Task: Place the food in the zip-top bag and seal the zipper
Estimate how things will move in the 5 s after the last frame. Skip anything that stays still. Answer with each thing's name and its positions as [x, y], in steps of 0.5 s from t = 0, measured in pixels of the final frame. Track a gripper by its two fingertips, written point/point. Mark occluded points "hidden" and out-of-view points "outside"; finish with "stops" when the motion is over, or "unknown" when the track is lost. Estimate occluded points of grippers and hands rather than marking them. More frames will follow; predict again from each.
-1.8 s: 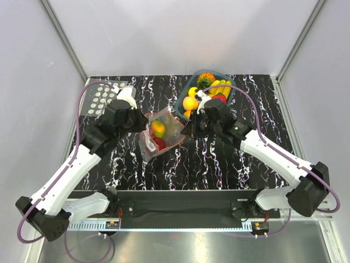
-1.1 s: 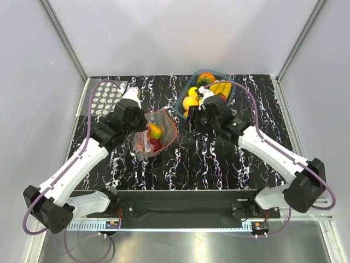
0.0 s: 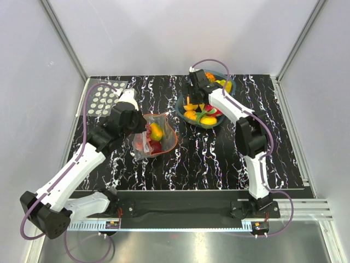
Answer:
yellow-orange peach: [190, 104] [191, 107] [191, 105] [191, 103] [173, 125] [164, 128] [163, 136] [163, 147] stops
small orange: [190, 116] [195, 120] stops
robot's right gripper: [185, 104]/[200, 102] [186, 105]/[198, 104] [185, 100]/[198, 99] [188, 100]/[201, 99] [166, 128]/[177, 123] [159, 128]/[172, 125] [159, 123]/[175, 120] [183, 118]/[199, 117] [190, 113]/[204, 112] [190, 119]/[201, 117] [190, 116]/[203, 113]

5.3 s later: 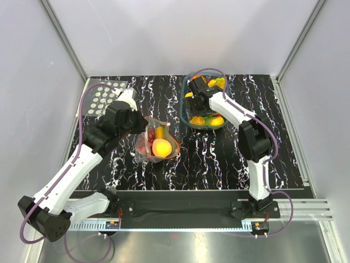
clear zip-top bag with orange zipper: [156, 140] [156, 140] [156, 140] [157, 140] [157, 140] [157, 140] [156, 140] [155, 142] [164, 147] [179, 156] [179, 155]
yellow-orange peach: [161, 147] [161, 147] [161, 147] [162, 147] [163, 146] [163, 145] [162, 146] [162, 147] [168, 153] [176, 163] [175, 161]
small orange: [197, 121] [201, 123] [200, 118] [187, 117] [161, 135] [155, 133] [158, 132] [156, 134] [164, 138] [176, 144] [180, 143]
robot's left gripper: [147, 122]/[147, 122] [147, 122]/[147, 122] [147, 122]/[147, 122] [150, 121]/[150, 121] [148, 120]/[148, 120] [146, 121]/[146, 121] [145, 121]/[145, 121] [144, 122]/[144, 122] [169, 137]/[169, 137] [175, 153]/[175, 153] [175, 148]/[175, 148]
robot's right gripper: [191, 119]/[205, 115] [193, 125]/[205, 120] [193, 119]/[204, 116] [187, 106]/[197, 104] [157, 135]/[163, 128] [151, 131]/[163, 123] [166, 131]/[176, 126] [174, 143]/[177, 142] [173, 139]/[173, 139] [180, 152]/[180, 152] [180, 151]/[180, 151]

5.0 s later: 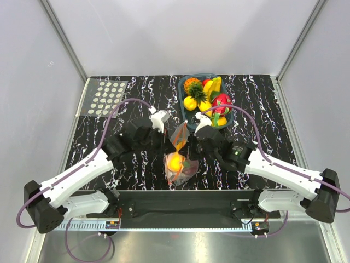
clear zip-top bag with orange zipper: [180, 156] [170, 146] [174, 150] [170, 159] [169, 159] [168, 159] [168, 159] [167, 158] [175, 156] stops
yellow-orange peach: [176, 162] [165, 147] [171, 153] [169, 163] [167, 163] [167, 163] [167, 163] [165, 163] [167, 159] [166, 154] [167, 152]
small orange: [180, 144] [176, 136] [178, 138] [176, 146] [175, 146] [174, 146] [174, 146] [173, 146] [179, 144] stops
robot's left gripper: [176, 149]/[176, 149] [161, 127]/[161, 127] [177, 143]/[177, 143] [177, 153]/[178, 153] [172, 150]/[182, 156] [167, 151]/[179, 159] [166, 152]/[178, 161] [162, 151]/[175, 159] [165, 147]/[175, 152] [170, 148]/[173, 149] [160, 145]/[170, 149]
robot's right gripper: [180, 152]/[180, 152] [185, 148]/[185, 148] [179, 143]/[179, 143] [180, 152]/[180, 152] [178, 151]/[178, 151] [171, 149]/[178, 149] [166, 146]/[176, 146] [170, 145]/[170, 145] [166, 142]/[166, 142] [167, 137]/[167, 137] [170, 136]/[170, 136]

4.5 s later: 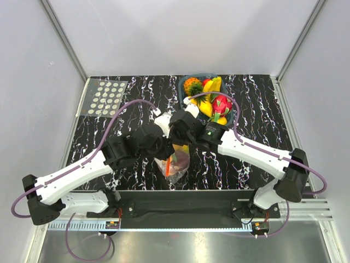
yellow-orange peach: [166, 155] [167, 152] [166, 149] [164, 148] [162, 152] [162, 155] [161, 156] [160, 156] [160, 155] [161, 151] [164, 153]
small orange: [179, 142] [179, 141] [179, 140] [177, 139] [174, 143] [174, 145] [173, 145] [172, 145] [173, 145] [176, 146] [181, 151]
robot's left gripper: [170, 148]/[173, 150] [161, 145]/[171, 149] [158, 144]/[170, 150] [165, 144]/[165, 144] [162, 148]/[162, 148] [162, 155]/[162, 155] [160, 158]/[160, 158] [158, 159]/[158, 159] [158, 157]/[158, 157] [155, 148]/[155, 148] [153, 130]/[169, 139]
robot's right gripper: [167, 138]/[167, 138] [170, 136]/[170, 136] [174, 136]/[174, 136] [178, 133]/[187, 135] [200, 121]/[210, 120] [184, 134]/[192, 128] [177, 132]/[183, 123] [175, 125]/[177, 120] [171, 128]/[173, 125] [179, 130]/[179, 130] [190, 146]/[190, 146]

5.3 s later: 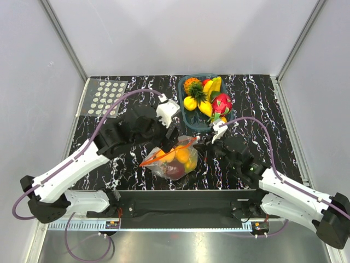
clear zip-top bag with orange zipper: [172, 158] [173, 159] [174, 161] [172, 163] [172, 167] [172, 168] [173, 168] stops
yellow-orange peach: [166, 154] [166, 154] [167, 156] [167, 158] [165, 162] [165, 163] [166, 164] [167, 164] stops
small orange: [183, 153] [184, 154] [184, 156] [185, 158] [184, 162] [184, 163] [184, 163] [185, 163] stops
robot's left gripper: [164, 127]/[178, 141] [176, 134]/[186, 149] [183, 147]/[183, 147] [181, 151]/[181, 151] [177, 151]/[177, 151] [177, 153]/[177, 153] [177, 151]/[178, 154] [186, 143]/[190, 150] [192, 143]/[194, 147] [194, 146]/[194, 146] [191, 148]/[191, 148]
robot's right gripper: [194, 145]/[194, 145] [195, 144]/[195, 144] [195, 144]/[195, 144] [192, 152]/[200, 143] [188, 156]/[195, 144] [188, 153]/[191, 145] [188, 151]/[188, 151] [188, 152]/[188, 152] [188, 152]/[188, 152] [190, 151]/[190, 151] [191, 152]/[193, 149]

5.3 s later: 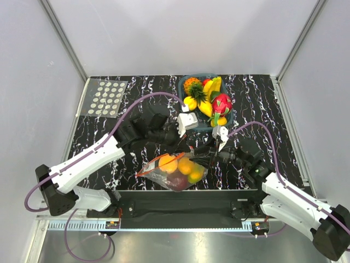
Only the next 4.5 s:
clear zip-top bag with orange zipper: [175, 170] [174, 172] [174, 173] [182, 167] [194, 157] [212, 146] [212, 143] [207, 139] [203, 137] [203, 137]
yellow-orange peach: [168, 163] [168, 164] [168, 164] [173, 161] [184, 153] [201, 144] [201, 140] [198, 136] [196, 134] [196, 134]
small orange: [186, 166] [185, 168] [185, 169] [192, 164] [203, 152] [219, 142] [220, 141] [216, 139] [214, 137] [214, 137]
robot's left gripper: [190, 149]/[190, 149] [190, 153]/[190, 153] [189, 154]/[189, 154] [191, 149]/[191, 149] [189, 146]/[189, 146] [188, 146]/[188, 146] [182, 143]/[182, 143] [163, 125]/[174, 134] [141, 120]/[160, 131] [128, 142]/[146, 151]
robot's right gripper: [189, 158]/[191, 151] [189, 156]/[189, 154] [188, 156]/[188, 156] [195, 147]/[195, 147] [214, 128]/[214, 128] [240, 118]/[240, 118] [239, 118]/[239, 118] [222, 118]/[236, 120] [239, 118]/[258, 121] [260, 138]/[279, 143]

